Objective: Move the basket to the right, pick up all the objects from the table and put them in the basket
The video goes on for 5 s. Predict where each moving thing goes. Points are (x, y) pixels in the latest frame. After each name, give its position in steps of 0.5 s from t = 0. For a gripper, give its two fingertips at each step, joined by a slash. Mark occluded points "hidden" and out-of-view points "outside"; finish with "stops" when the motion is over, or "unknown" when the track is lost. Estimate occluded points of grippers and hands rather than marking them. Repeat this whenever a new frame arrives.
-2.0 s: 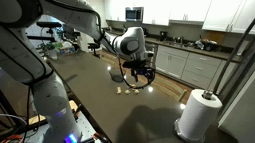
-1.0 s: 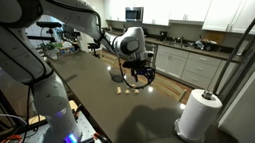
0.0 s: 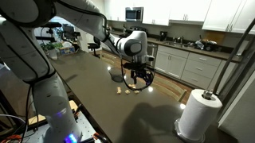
black mesh basket: (117, 75) (117, 75) (117, 75) (117, 75) (117, 75) (117, 75) (117, 75) (117, 75) (117, 77) (115, 80) (114, 80)
gripper: (147, 87)/(136, 84) (142, 84)/(132, 81) (137, 80)/(129, 77) (132, 76)/(125, 72) (131, 76)/(124, 71) (130, 77)/(123, 72) (126, 79)/(119, 74) (123, 80)/(119, 77) (124, 80)/(123, 79) stops

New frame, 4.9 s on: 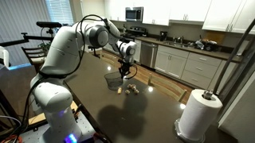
black mesh basket: (114, 80) (116, 78) (119, 77) (126, 78) (133, 81) (138, 85) (140, 90) (144, 93) stops
gripper: (122, 79)/(122, 79) (124, 77)/(124, 77) (128, 77)/(127, 76) (134, 78)/(134, 78) (141, 82)/(140, 82) (146, 87)/(145, 87) (147, 93)/(147, 93) (150, 96)/(149, 95) (151, 97)/(150, 95) (153, 97)/(148, 91) (150, 93)/(143, 86)

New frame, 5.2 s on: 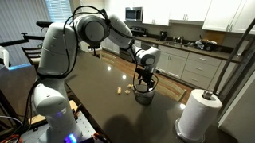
gripper: (147, 91)/(140, 85) (145, 89)/(137, 85) (144, 89)/(136, 84) (141, 87)/(134, 83) (137, 84)/(130, 81) (131, 85)/(123, 82) (129, 85)/(121, 82) (130, 85)/(121, 82) stops

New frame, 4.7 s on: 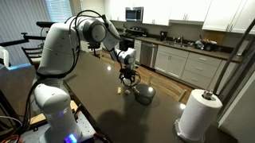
gripper: (130, 85)/(122, 83) (132, 86)/(124, 84) (132, 88)/(124, 86) (136, 89)/(127, 88) (138, 90)/(129, 89) (140, 90)/(131, 89) (141, 90)/(133, 90) (140, 91)/(135, 90) (142, 91)/(134, 90) (140, 92)/(136, 92) (138, 92)/(136, 92)

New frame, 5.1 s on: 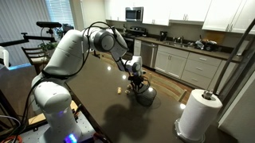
knobbly ginger piece: (137, 91) (136, 90) (134, 86) (135, 81) (136, 79) (138, 79) (140, 81) (142, 84) (143, 88) (144, 93) (145, 95)
gripper: (138, 92)/(136, 92) (137, 90)/(135, 90) (136, 87)/(134, 87) (137, 82)/(135, 82) (137, 79)/(136, 79) (139, 80)/(138, 79) (140, 82)/(139, 82) (142, 84)/(140, 83) (143, 85)/(142, 84) (145, 86)/(141, 82) (143, 85)/(137, 80)

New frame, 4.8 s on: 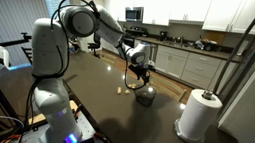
gripper: (145, 85)/(139, 80) (140, 83)/(133, 79) (138, 82)/(130, 79) (137, 83)/(129, 80) (137, 83)/(129, 80) (137, 85)/(129, 82) (139, 88)/(131, 85) (142, 90)/(133, 88) (141, 89)/(133, 87) stops

